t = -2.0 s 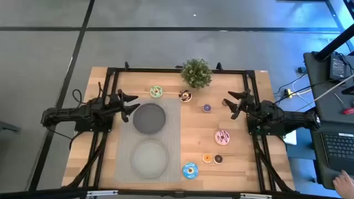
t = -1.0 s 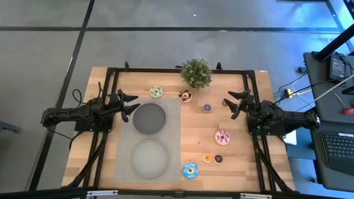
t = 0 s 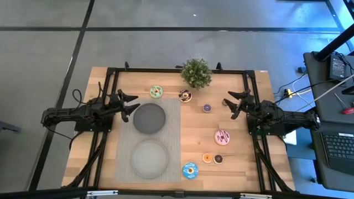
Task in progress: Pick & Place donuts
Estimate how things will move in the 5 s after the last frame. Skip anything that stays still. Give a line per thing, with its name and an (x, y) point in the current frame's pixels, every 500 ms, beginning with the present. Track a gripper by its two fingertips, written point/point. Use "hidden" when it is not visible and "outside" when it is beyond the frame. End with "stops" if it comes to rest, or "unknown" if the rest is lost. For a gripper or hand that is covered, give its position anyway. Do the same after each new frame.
robot's left gripper: (139, 98)/(140, 104) (139, 98)/(140, 104) (139, 98)/(140, 104) (138, 97)/(139, 102) (136, 93)/(138, 98) (138, 81)/(142, 85) (151, 78)/(156, 81) (150, 89)/(155, 92) (150, 90)/(156, 93) (152, 90)/(155, 92) (154, 85)/(156, 86)
robot's right gripper: (224, 99)/(228, 92) (225, 98)/(227, 93) (228, 92)/(231, 89) (230, 90)/(234, 87) (232, 87)/(236, 86) (236, 85)/(241, 85) stops

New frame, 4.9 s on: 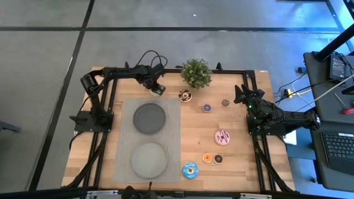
green frosted donut: (156, 90) (150, 91) (147, 106) (148, 109) stops
robot's left gripper: (153, 88)/(155, 89) (148, 89)/(149, 91) (146, 103)/(148, 105) (146, 106)/(148, 108) (146, 106)/(148, 107) (146, 105)/(148, 107) (146, 106)/(148, 108) (145, 106)/(148, 108) (144, 105)/(148, 109) (141, 98)/(146, 103) (151, 91)/(157, 94)

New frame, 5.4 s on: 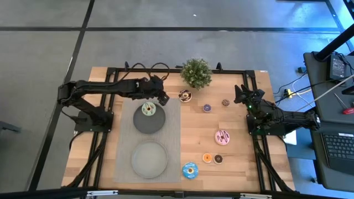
chocolate drizzled donut: (185, 96) (185, 96) (185, 96) (185, 96) (185, 96) (185, 96) (185, 96) (185, 96) (184, 98) (178, 110) (166, 127)
robot's left gripper: (160, 88)/(166, 92) (174, 88)/(179, 93) (180, 91)/(185, 96) (180, 88)/(185, 92) (179, 91)/(184, 94) (179, 95)/(184, 98) (180, 95)/(184, 98) (181, 95)/(183, 97) (182, 91)/(184, 92) (179, 100)/(181, 101) (161, 126)/(163, 129)

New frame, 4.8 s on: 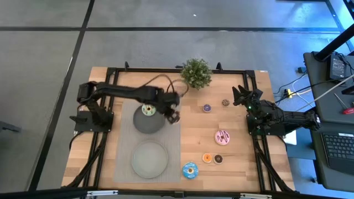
chocolate drizzled donut: (174, 117) (158, 135) (150, 125) stops
robot's left gripper: (169, 113)/(171, 115) (153, 130)/(155, 132) (145, 123)/(146, 124) (146, 122)/(147, 123) (146, 122)/(147, 123) (145, 121)/(148, 123) (142, 121)/(146, 122) (153, 112)/(157, 114) (165, 112)/(168, 116) (176, 117)/(177, 122) (187, 123)/(187, 129)
robot's right gripper: (233, 87)/(238, 86) (233, 87)/(238, 86) (233, 87)/(238, 86) (233, 87)/(238, 86) (233, 87)/(238, 86) (233, 87)/(238, 86) (233, 87)/(238, 86) (232, 87)/(237, 86) (226, 97)/(228, 92) (226, 96)/(229, 91) (224, 101)/(226, 95)

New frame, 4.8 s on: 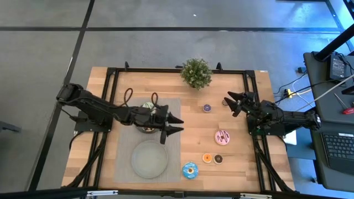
small brown donut: (226, 103) hidden hidden (226, 103) (226, 103) (226, 103) (226, 103) (226, 102) (222, 101) (199, 97) (191, 100)
robot's left gripper: (184, 123)/(184, 128) (188, 120)/(187, 126) (183, 112)/(183, 117) (179, 112)/(180, 117) (177, 111)/(177, 116) (176, 112)/(177, 117) (176, 111)/(177, 115) (176, 110)/(177, 115) (177, 108)/(179, 111) (187, 102)/(188, 104) (184, 98)/(186, 100)
robot's right gripper: (225, 97)/(228, 92) (229, 93)/(232, 86) (226, 94)/(235, 91) (227, 99)/(236, 95) (227, 101)/(233, 97) (226, 102)/(230, 100) (227, 104)/(229, 103) (228, 102)/(228, 102) (222, 102)/(222, 102) (200, 97)/(200, 97) (192, 100)/(192, 100)

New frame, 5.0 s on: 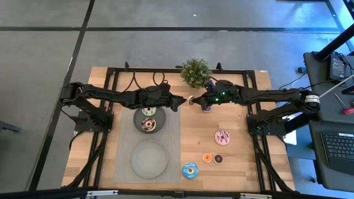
small brown donut: (191, 100) (187, 100) (183, 99) (183, 100) (176, 108) (157, 139) hidden hidden hidden hidden hidden
robot's left gripper: (184, 98)/(186, 100) (183, 99)/(186, 101) (183, 99)/(185, 101) (184, 100)/(184, 101) (180, 105)/(181, 105) (152, 145)/(153, 146) (148, 154)/(148, 155) (151, 155)/(152, 156) (151, 155)/(152, 156) (148, 153)/(150, 156) (142, 153)/(145, 156)
robot's right gripper: (192, 100)/(192, 100) (186, 99)/(186, 99) (184, 100)/(184, 100) (184, 102)/(184, 101) (193, 97)/(195, 94) (198, 95)/(200, 91) stops

